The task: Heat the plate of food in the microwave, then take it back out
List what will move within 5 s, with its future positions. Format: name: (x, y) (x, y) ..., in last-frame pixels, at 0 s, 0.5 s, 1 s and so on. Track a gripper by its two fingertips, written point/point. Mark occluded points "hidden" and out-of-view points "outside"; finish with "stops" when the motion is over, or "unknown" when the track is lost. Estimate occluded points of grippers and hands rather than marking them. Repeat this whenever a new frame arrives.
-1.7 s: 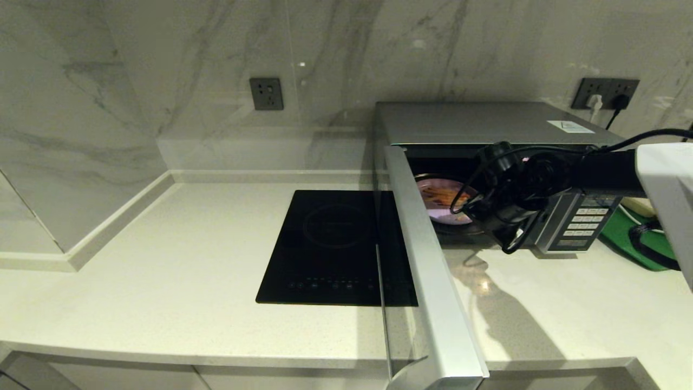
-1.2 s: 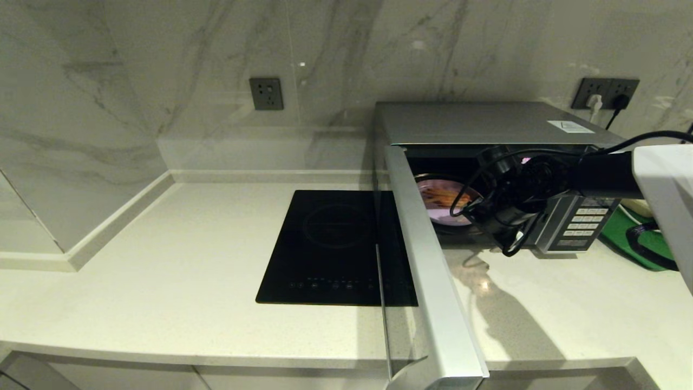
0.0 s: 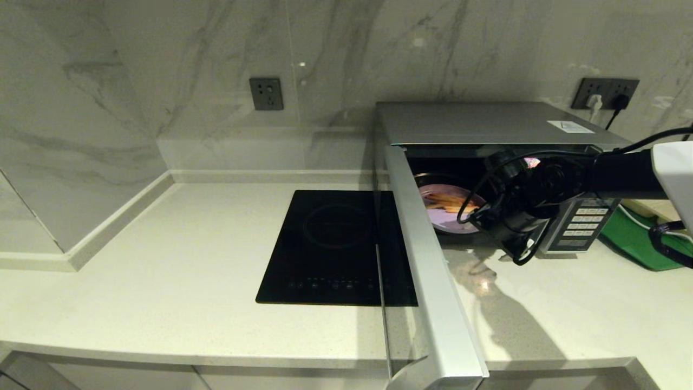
purple plate of fries: (448, 208) (450, 209) (449, 213) (446, 218) (449, 216) (453, 216) (457, 217) (469, 221) (484, 225) (517, 230) (571, 247)
robot's right gripper: (469, 231)/(503, 259) (469, 228)/(502, 257) (477, 235)/(493, 248) (486, 237)/(487, 238) (489, 232)/(490, 232) (494, 229)/(495, 230) (499, 229)/(500, 229) (509, 232)/(510, 233) (533, 237)/(534, 238) (574, 245)/(575, 247) (633, 267)/(634, 268)

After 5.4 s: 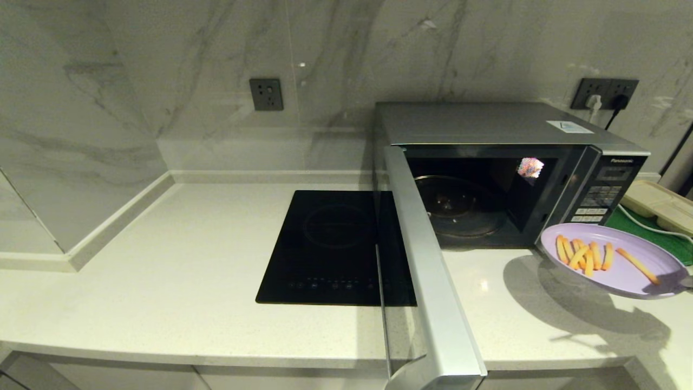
purple plate of fries: (614, 260) (667, 270) (691, 295) (684, 320) (682, 331) stops
robot's right gripper: (686, 284)/(687, 286) outside outside outside outside outside outside outside outside stops

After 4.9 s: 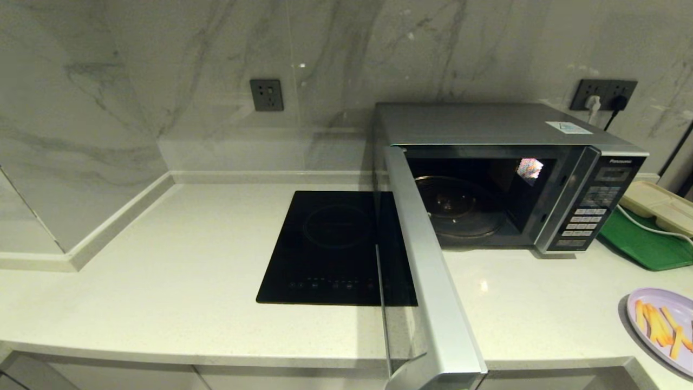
silver-framed glass microwave door: (418, 273) (418, 273) (418, 273) (418, 273) (418, 273) (418, 273) (418, 273) (418, 273) (419, 273) (424, 272) (435, 263)
robot's right gripper: outside outside outside outside outside outside (674, 82)/(677, 83) (521, 143)/(523, 144) (409, 209)/(411, 209) (397, 245)/(399, 244) (416, 266)/(418, 266)

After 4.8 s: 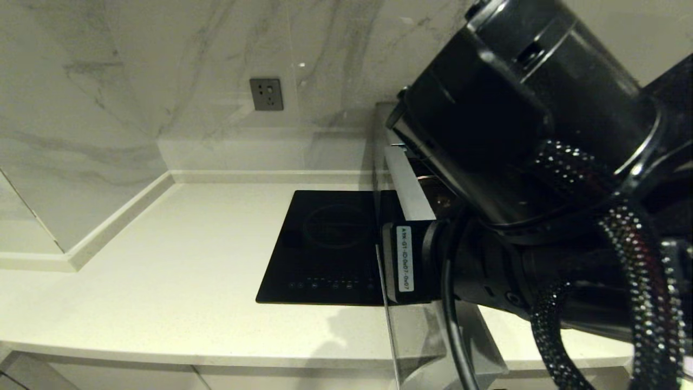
silver-framed glass microwave door: (427, 272) (448, 250) (470, 229) (489, 206) (495, 211) (493, 210) (490, 206) stops
robot's right gripper: (404, 258)/(406, 258) (466, 261)/(468, 262) (536, 247)/(538, 247) (594, 203)/(595, 204) (616, 190)/(618, 191) (613, 186)/(615, 187) (611, 176)/(612, 177) (607, 179)/(608, 179) (620, 185)/(621, 186) (612, 180)/(613, 181) (598, 180)/(600, 180)

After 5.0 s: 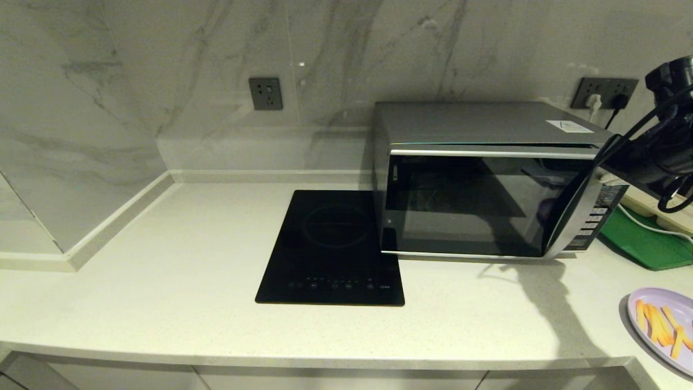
robot's right gripper: (598, 180)/(600, 180) (593, 174)/(594, 175) (589, 175)/(591, 176) (606, 177)/(607, 178) outside outside outside outside outside stops

